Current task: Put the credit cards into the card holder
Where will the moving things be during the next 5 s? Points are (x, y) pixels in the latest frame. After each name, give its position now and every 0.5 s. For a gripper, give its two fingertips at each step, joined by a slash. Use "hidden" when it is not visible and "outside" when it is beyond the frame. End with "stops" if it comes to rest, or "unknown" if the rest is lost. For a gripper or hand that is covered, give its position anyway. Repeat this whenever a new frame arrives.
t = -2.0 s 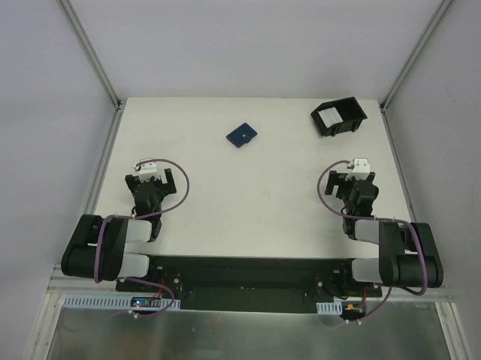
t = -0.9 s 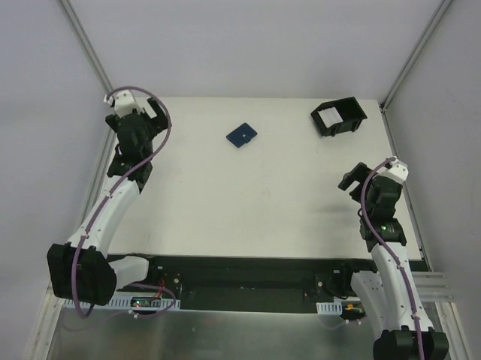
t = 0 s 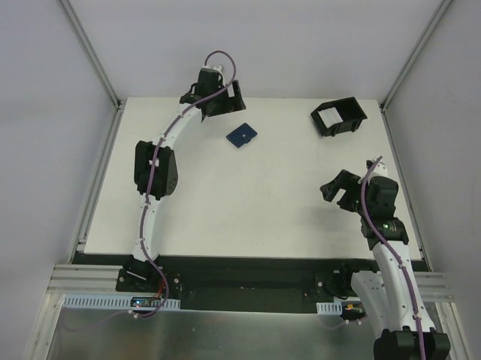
blue card holder: (241, 135) (241, 135) (243, 136) (245, 136) (248, 137) (246, 154) (244, 176) stops
robot's left gripper: (224, 111)/(245, 107) (228, 132)/(249, 132) (229, 137)/(250, 138) (231, 141)/(244, 143) (237, 144)/(239, 144) (239, 160)/(239, 160) (219, 183)/(240, 186) (228, 161)/(249, 163) (230, 171)/(251, 173) (235, 179)/(256, 183) (234, 179)/(255, 183)
robot's right gripper: (322, 187)/(343, 195) (321, 190)/(342, 199) (320, 190)/(340, 200) (319, 190)/(339, 200) (318, 191)/(338, 200) (317, 190)/(336, 199) (309, 191)/(327, 200) (343, 141)/(363, 156) (347, 124)/(364, 139) (353, 114)/(368, 130) (351, 117)/(366, 132)

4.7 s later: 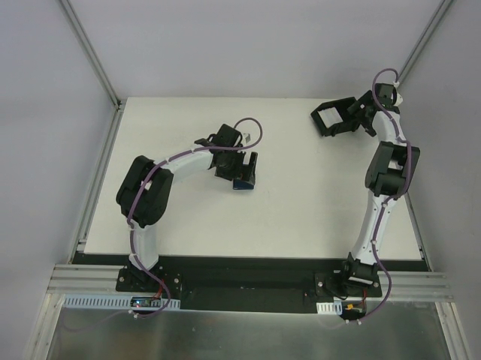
black bin with white cards: (339, 116) (340, 119) (340, 131) (337, 138) (336, 140) (321, 146) (303, 154) (292, 160) (288, 163) stops
robot's left gripper: (234, 179)/(255, 183) (234, 180)/(255, 183) (231, 184)/(252, 188) (226, 188)/(247, 193) (224, 188)/(246, 193) (221, 188)/(243, 194) (212, 194)/(234, 200) (203, 194)/(227, 200) (201, 194)/(225, 199) (224, 177)/(240, 176) (233, 180)/(241, 179)
robot's right gripper: (353, 114)/(368, 130) (348, 123)/(361, 138) (342, 135)/(356, 149) (335, 142)/(348, 154) (338, 151)/(344, 156) (336, 157)/(338, 159) (320, 160)/(322, 161) (307, 168)/(309, 168) (303, 155)/(313, 156) (309, 155)/(321, 157) (312, 162)/(325, 163)

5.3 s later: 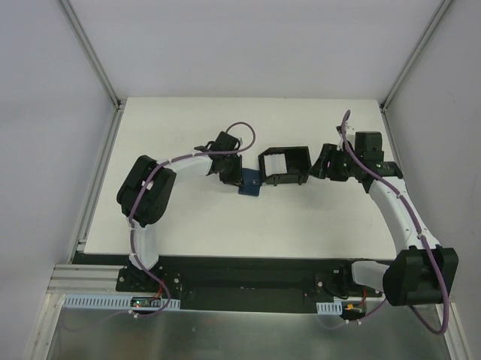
blue card holder: (250, 182) (247, 210) (245, 232) (246, 238) (242, 236) (241, 234) (243, 233) (245, 233) (247, 233) (248, 231) (249, 229)
robot's left gripper: (241, 185)/(243, 185) (234, 222)/(236, 222) (234, 236)/(236, 237) (236, 239)/(238, 240) (230, 235)/(240, 237) (216, 221)/(236, 222) (231, 223)/(242, 225) (238, 230)/(242, 230) (239, 231)/(241, 231) (243, 227)/(243, 227) (245, 224)/(245, 224)
robot's right gripper: (310, 172)/(321, 173) (286, 208)/(297, 209) (264, 230)/(274, 233) (251, 230)/(258, 233) (252, 228)/(252, 228) (252, 228)/(252, 228) (252, 223)/(252, 223) (254, 225)/(254, 225) (254, 225)/(254, 225) (256, 226)/(258, 225) (260, 228)/(266, 225)

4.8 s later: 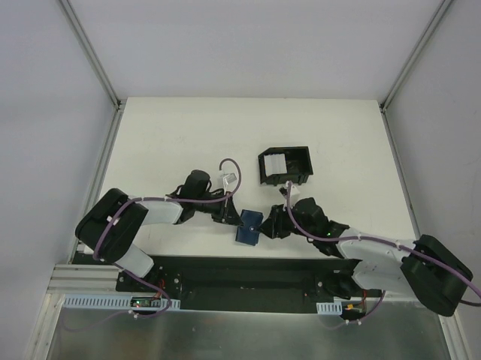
blue card holder: (250, 227) (248, 231) (247, 234) (245, 236) (243, 235) (240, 235) (238, 234) (236, 229) (234, 225) (233, 221) (233, 219)
robot's left gripper: (244, 223)/(245, 223) (245, 227)/(245, 227) (246, 228)/(246, 228) (245, 228)/(245, 229) (244, 227)/(245, 227) (242, 224)/(243, 224) (235, 224)/(236, 224) (232, 221)/(232, 221) (230, 217)/(230, 217) (228, 213)/(228, 213) (227, 211)/(228, 211)
robot's right gripper: (257, 228)/(264, 226) (259, 231)/(264, 227) (254, 237)/(258, 234) (251, 241)/(253, 239) (247, 242)/(247, 242) (247, 250)/(248, 248) (248, 252)/(253, 249) (257, 233)/(268, 230) (260, 223)/(282, 226) (238, 218)/(256, 221) (243, 224)/(253, 226)

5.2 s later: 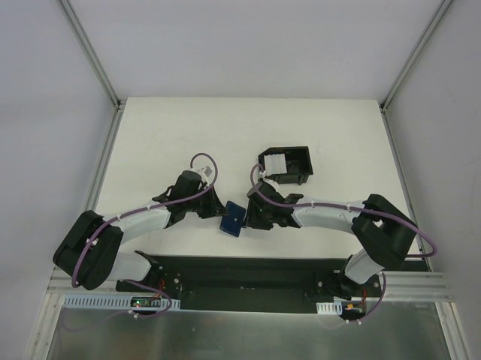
blue card holder: (233, 219) (231, 221) (238, 215) (240, 219) (251, 224) (260, 224) (256, 219) (256, 218) (255, 218) (254, 217) (251, 217)
robot's left gripper: (227, 211)/(228, 211) (219, 214)/(234, 211) (208, 192)/(228, 190) (203, 213)/(222, 209) (218, 216)/(234, 214) (237, 210)/(251, 212) (241, 215)/(254, 217) (249, 204)/(259, 206) (247, 211)/(253, 212) (250, 212)/(251, 212) (247, 211)/(247, 211)
robot's right gripper: (245, 224)/(252, 226) (249, 224)/(249, 224) (246, 207)/(246, 207) (251, 212)/(251, 212) (278, 228)/(278, 228) (274, 223)/(274, 223) (269, 216)/(269, 216) stops

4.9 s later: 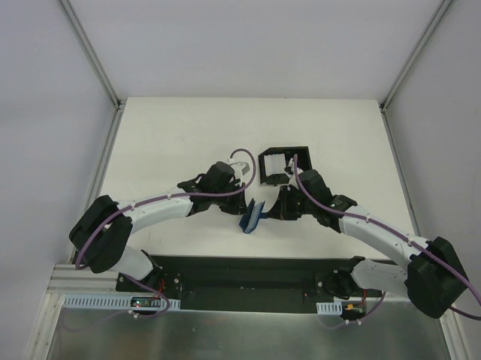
blue card holder: (253, 217) (242, 219) (246, 222) stops
robot's left gripper: (248, 211)/(248, 211) (234, 218)/(235, 218) (230, 218)/(231, 218) (230, 219)/(231, 219) (230, 218)/(231, 218) (230, 218)/(230, 218) (223, 223)/(224, 223) (225, 223)/(226, 223) (229, 220)/(230, 220) stops
robot's right gripper: (268, 215)/(268, 215) (266, 208)/(266, 208) (279, 226)/(280, 226) (270, 207)/(275, 207) (242, 203)/(245, 203) (247, 215)/(250, 215) (257, 225)/(258, 225) (259, 222)/(260, 222) (253, 202)/(255, 202) (251, 191)/(257, 192) (277, 156)/(293, 159)

